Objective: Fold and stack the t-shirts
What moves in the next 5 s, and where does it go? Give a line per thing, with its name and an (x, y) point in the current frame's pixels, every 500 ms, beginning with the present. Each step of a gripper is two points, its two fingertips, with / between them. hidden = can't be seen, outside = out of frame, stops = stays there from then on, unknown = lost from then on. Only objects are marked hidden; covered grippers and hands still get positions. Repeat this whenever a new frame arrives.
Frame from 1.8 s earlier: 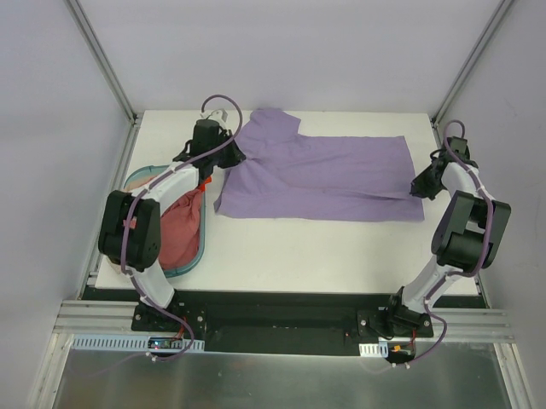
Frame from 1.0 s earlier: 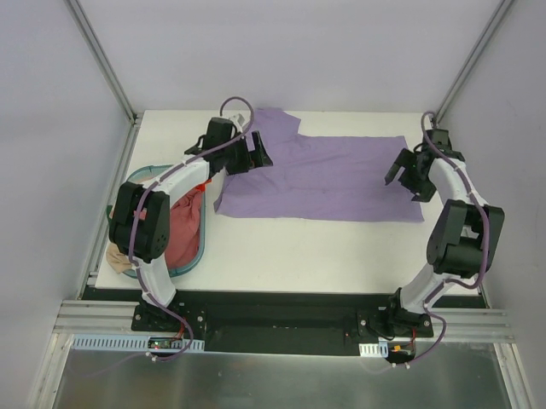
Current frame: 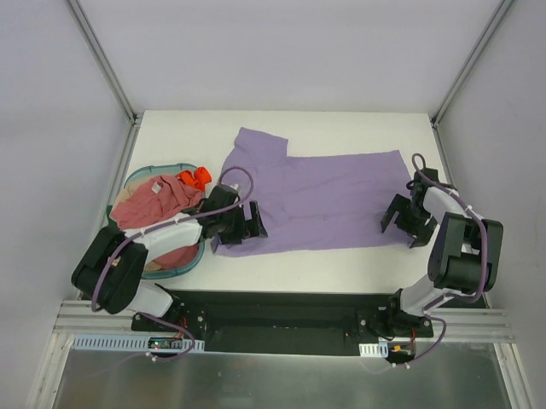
purple t-shirt: (309, 200) (306, 212) (307, 213) (309, 214) (315, 218) stops
robot's left gripper: (242, 239)/(266, 234) (233, 255)/(257, 249) (245, 226)/(270, 221) (235, 208)/(263, 204) (227, 165)/(256, 160) (235, 135)/(260, 130) (235, 146)/(256, 140) (248, 145)/(260, 141) (257, 148)/(267, 145) (264, 151)/(264, 151) (259, 148)/(260, 148)
robot's right gripper: (385, 231)/(410, 245) (385, 240)/(411, 256) (360, 212)/(385, 224) (367, 223)/(389, 240) (374, 234)/(397, 251) (382, 214)/(406, 231) (381, 217)/(405, 233) (383, 217)/(407, 232) (385, 216)/(410, 231) (385, 218)/(410, 233) (388, 200)/(412, 216)

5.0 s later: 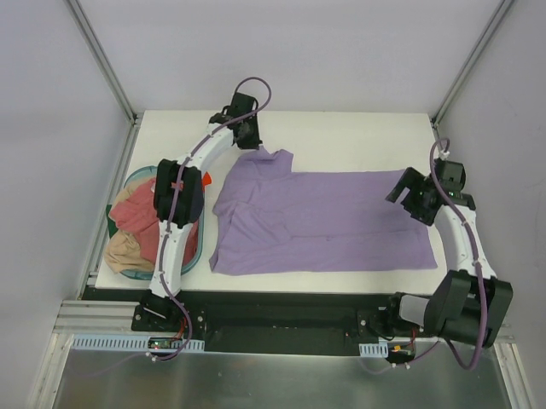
purple t-shirt: (317, 219) (318, 221) (318, 221) (318, 221) (318, 221) (319, 223) (323, 227) (322, 235) stops
robot's left gripper: (259, 147)/(259, 147) (261, 163)/(262, 163) (265, 159)/(265, 159) (264, 163)/(264, 163) (263, 157)/(263, 157) (256, 169)/(257, 169) (243, 196)/(243, 196) (236, 205)/(236, 205) (229, 225)/(230, 225) (214, 256)/(230, 248) (229, 233)/(253, 225)
robot's right gripper: (388, 198)/(412, 214) (391, 166)/(414, 180) (391, 158)/(414, 169) (394, 168)/(412, 175) (405, 172)/(405, 172) (402, 184)/(402, 184) (412, 189)/(412, 189) (421, 189)/(421, 189) (421, 192)/(421, 192) (414, 204)/(434, 211) (388, 187)/(416, 198)

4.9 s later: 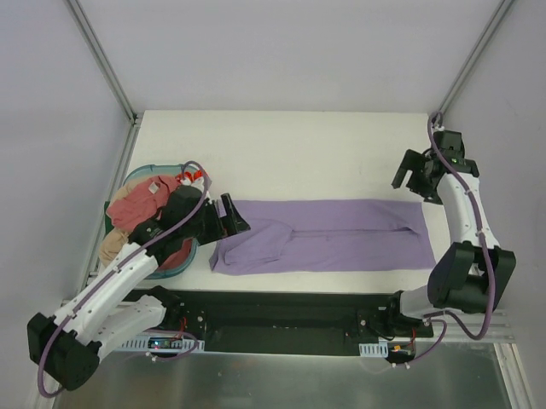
purple t-shirt: (322, 236) (322, 236) (325, 220) (318, 217) (302, 217) (300, 216) (300, 216) (299, 216) (293, 211) stops
robot's left gripper: (225, 234)/(249, 226) (248, 231)/(272, 222) (256, 191)/(276, 178) (278, 153)/(292, 135) (287, 135)/(293, 113) (286, 130)/(295, 110) (278, 126)/(295, 115) (280, 210)/(303, 201) (275, 192)/(297, 181) (266, 206)/(291, 201) (238, 283)/(263, 281)
robot's right gripper: (395, 187)/(424, 199) (371, 206)/(396, 216) (375, 208)/(399, 219) (341, 253)/(368, 262) (300, 276)/(327, 275) (292, 262)/(318, 258) (305, 245)/(332, 243) (304, 266)/(330, 264) (292, 264)/(318, 263) (299, 243)/(326, 242) (311, 285)/(335, 288)

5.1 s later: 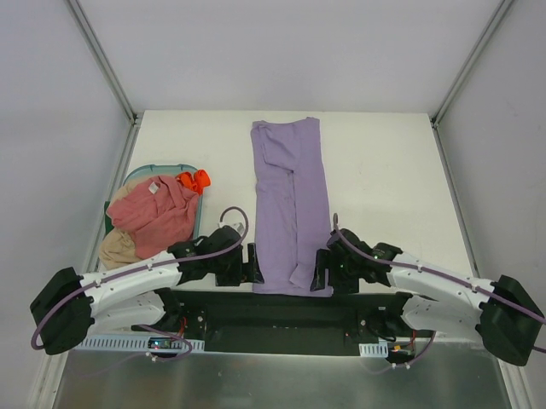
purple t-shirt: (292, 208) (292, 208) (292, 208) (291, 210) (289, 205) (288, 187) (288, 182) stops
robot's left gripper: (241, 283)/(263, 280) (252, 286)/(266, 284) (261, 284)/(261, 284) (259, 295)/(259, 294) (261, 264)/(262, 264) (258, 225)/(259, 225) (258, 198)/(259, 198) (260, 187)/(260, 187) (258, 188)/(261, 187) (241, 189)/(264, 178) (238, 231)/(261, 220)
robot's right gripper: (312, 289)/(333, 292) (319, 291)/(333, 293) (327, 295)/(327, 295) (327, 299)/(328, 299) (314, 267)/(314, 267) (316, 224)/(316, 224) (315, 197)/(315, 197) (313, 185)/(313, 185) (309, 183)/(315, 185) (308, 180)/(332, 185) (319, 223)/(342, 231)

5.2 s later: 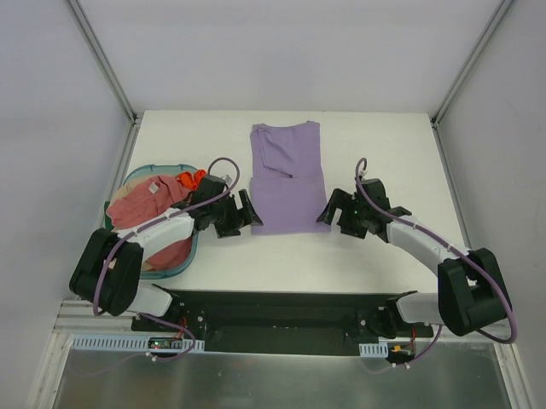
purple t-shirt: (288, 179) (288, 179) (288, 179) (287, 200) (288, 224) (292, 236) (293, 231) (294, 227) (294, 221) stops
robot's left gripper: (242, 231)/(262, 222) (252, 233)/(256, 231) (256, 231)/(256, 231) (255, 244)/(256, 244) (243, 257)/(244, 257) (242, 244)/(242, 244) (243, 209)/(243, 209) (246, 196)/(247, 196) (249, 188)/(249, 188) (240, 184)/(259, 176) (225, 196)/(250, 185)
robot's right gripper: (318, 220)/(341, 230) (320, 223)/(338, 232) (323, 226)/(330, 230) (325, 237)/(325, 237) (330, 268)/(331, 268) (332, 258)/(332, 258) (335, 217)/(335, 217) (335, 197)/(335, 197) (330, 186)/(330, 186) (321, 173)/(328, 178) (315, 190)/(338, 193)

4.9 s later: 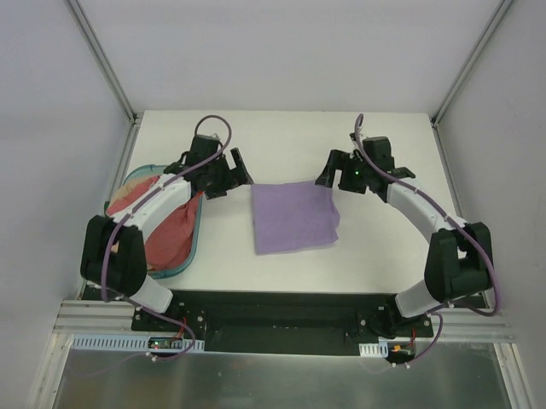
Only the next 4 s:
purple t-shirt: (294, 217) (291, 217) (284, 217) (318, 221) (353, 221) (390, 219) (413, 218) stops
robot's left gripper: (228, 192)/(253, 181) (215, 223)/(239, 211) (213, 227)/(237, 216) (210, 230)/(233, 219) (203, 227)/(227, 216) (190, 217)/(214, 204) (190, 219)/(213, 205) (192, 219)/(216, 206) (202, 224)/(226, 213)
robot's right gripper: (317, 182)/(339, 187) (315, 213)/(338, 217) (310, 219)/(315, 220) (330, 224)/(331, 225) (396, 232)/(397, 232) (431, 227)/(432, 227) (440, 224)/(456, 227) (438, 194)/(470, 205) (357, 207)/(385, 208)

